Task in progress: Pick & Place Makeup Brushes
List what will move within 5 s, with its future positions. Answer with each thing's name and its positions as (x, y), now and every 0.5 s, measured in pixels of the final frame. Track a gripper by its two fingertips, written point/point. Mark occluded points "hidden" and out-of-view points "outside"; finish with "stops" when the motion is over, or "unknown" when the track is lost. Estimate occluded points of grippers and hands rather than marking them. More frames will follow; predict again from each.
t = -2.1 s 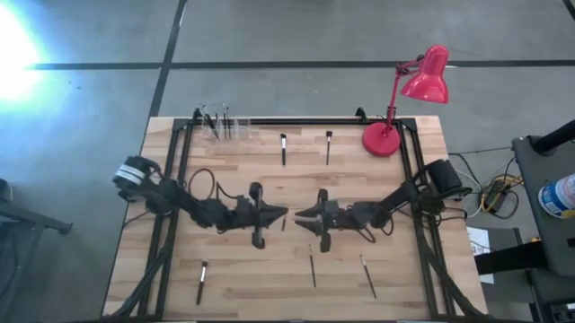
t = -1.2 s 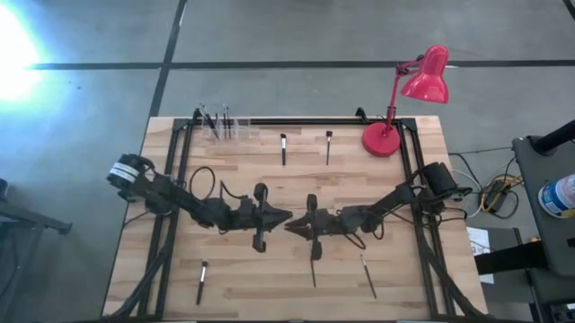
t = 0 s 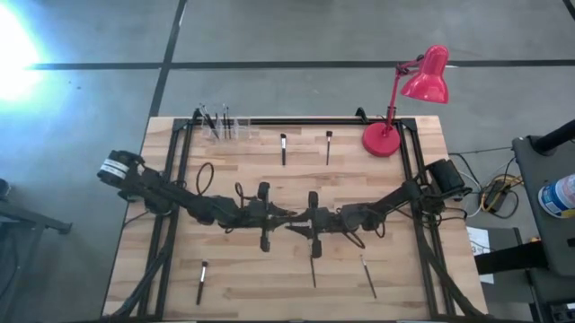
slim black makeup brush: (292, 219) (258, 151) hidden (230, 123) stops
robot's left gripper: (296, 212)/(296, 213) (265, 143)/(266, 144) (228, 98)/(229, 98) (225, 102)/(226, 102) (224, 111)/(227, 112) (225, 113)/(227, 114) (247, 171)/(247, 171) (248, 183)/(248, 183) (255, 191)/(255, 191) (262, 195)/(262, 195) (264, 196)/(264, 197)
robot's right gripper: (286, 229)/(286, 224) (287, 220)/(288, 213) (288, 216)/(288, 216) (288, 217)/(288, 217) (288, 217)/(288, 217) (290, 218)/(290, 218) (311, 215)/(311, 215) (337, 219)/(337, 219) (356, 244)/(356, 244) (330, 249)/(334, 244) (311, 247)/(315, 242)

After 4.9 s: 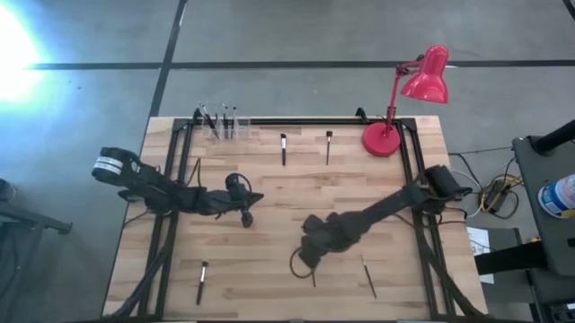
thin fine-tipped makeup brush: (312, 266) (317, 264) (320, 259) (321, 257) (320, 255) (321, 255) hidden hidden (297, 223) stops
robot's left gripper: (264, 196)/(264, 196) (264, 197)/(264, 197) (264, 197)/(264, 197) (264, 197)/(264, 197) (264, 196)/(264, 196) (264, 197)/(264, 197) (265, 199)/(265, 199) (274, 216)/(274, 216) (287, 221)/(286, 228) (300, 223)/(299, 230) (300, 219)/(300, 226)
robot's right gripper: (311, 245)/(315, 240) (308, 250)/(311, 246) (305, 251)/(308, 245) (303, 252)/(305, 246) (303, 255)/(304, 249) (303, 251)/(303, 251) (305, 234)/(305, 234) (291, 221)/(291, 221) stops

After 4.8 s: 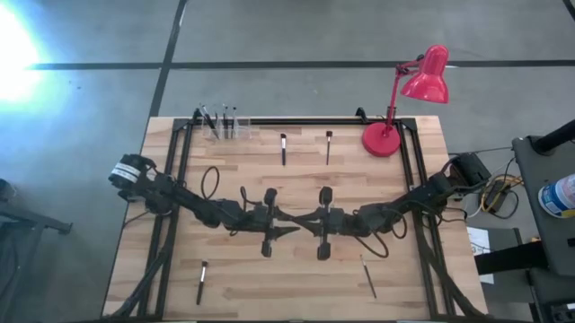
thin fine-tipped makeup brush: (296, 223) (296, 223) (296, 222) (285, 192) (250, 139) hidden hidden (230, 124) stops
robot's left gripper: (300, 220)/(300, 227) (301, 217)/(300, 224) (300, 219)/(300, 220) (287, 191)/(287, 191) (251, 131)/(251, 131) (227, 105)/(227, 105) (229, 112)/(230, 112) (225, 113)/(228, 114) (224, 116)/(226, 116) (251, 159)/(251, 159) (251, 170)/(251, 170)
robot's right gripper: (293, 219)/(293, 219) (293, 219)/(293, 219) (293, 219)/(293, 218) (296, 209)/(298, 202) (300, 201)/(300, 201) (302, 201)/(302, 201) (302, 201)/(302, 201) (302, 201)/(302, 201) (303, 202)/(303, 202) (321, 192)/(321, 192) (325, 169)/(327, 167)

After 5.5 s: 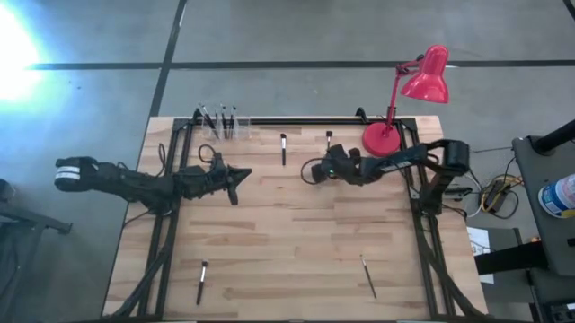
black eyebrow comb brush: (328, 147) (324, 148) (319, 155) (313, 158) (303, 168) (299, 185) (298, 190) (296, 183) (278, 143) (242, 104) (240, 107)
robot's left gripper: (251, 171)/(251, 171) (251, 172)/(251, 172) (250, 171)/(250, 171) (253, 175)/(253, 177) (265, 183)/(264, 188) (290, 184)/(290, 189) (299, 185)/(298, 191) (299, 187)/(298, 188) (282, 139)/(282, 139) (241, 96)/(241, 96) (244, 102)/(244, 103)
robot's right gripper: (324, 160)/(329, 158) (325, 160)/(328, 159) (326, 165)/(326, 165) (326, 169)/(326, 169) (313, 182)/(313, 182) (310, 199)/(310, 199) (309, 202)/(309, 202) (310, 202)/(310, 201) (308, 191)/(310, 187) (308, 176)/(308, 176) (305, 159)/(305, 159)

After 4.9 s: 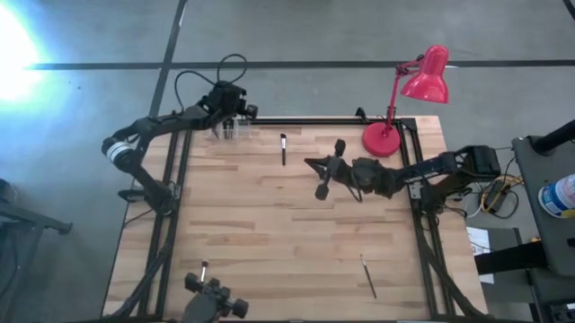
black eyebrow comb brush: (240, 106) (239, 111) (240, 118) stops
robot's left gripper: (243, 101)/(244, 101) (241, 108)/(242, 108) (240, 111)/(241, 111) (238, 113)/(241, 114) (240, 113)/(242, 114) (249, 167)/(249, 167) (235, 221)/(235, 221) (216, 249)/(216, 249) (207, 259)/(208, 260) (203, 262)/(210, 265) (203, 261)/(210, 264)
robot's right gripper: (305, 161)/(305, 161) (305, 158)/(305, 158) (306, 160)/(306, 160) (305, 165)/(305, 165) (305, 168)/(305, 168) (312, 176)/(312, 176) (315, 182)/(315, 182) stops

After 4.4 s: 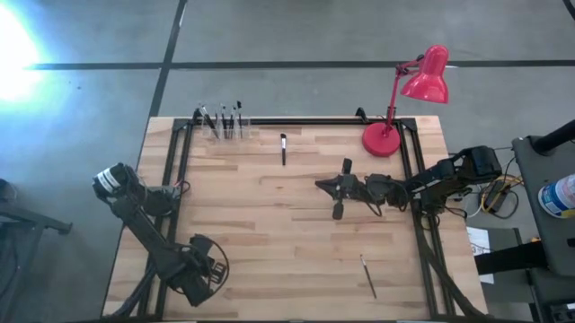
thick black and silver makeup brush: (201, 283) (201, 283) (201, 284) hidden (287, 214) (292, 207) (299, 206) (305, 206) stops
robot's left gripper: (204, 262)/(209, 264) (202, 261)/(210, 264) (206, 265)/(207, 265) (238, 238)/(238, 238) (289, 209)/(289, 209) (293, 191)/(293, 191) (297, 191)/(297, 191) (304, 192)/(304, 192) (302, 190)/(302, 192) (298, 195)/(299, 201) (304, 195)/(305, 202)
robot's right gripper: (315, 183)/(315, 183) (315, 183)/(315, 183) (315, 183)/(315, 183) (315, 183)/(315, 183) (314, 193)/(314, 193) (307, 213)/(307, 204) (305, 212)/(304, 200) (298, 215)/(298, 204) (297, 212)/(297, 210) stops

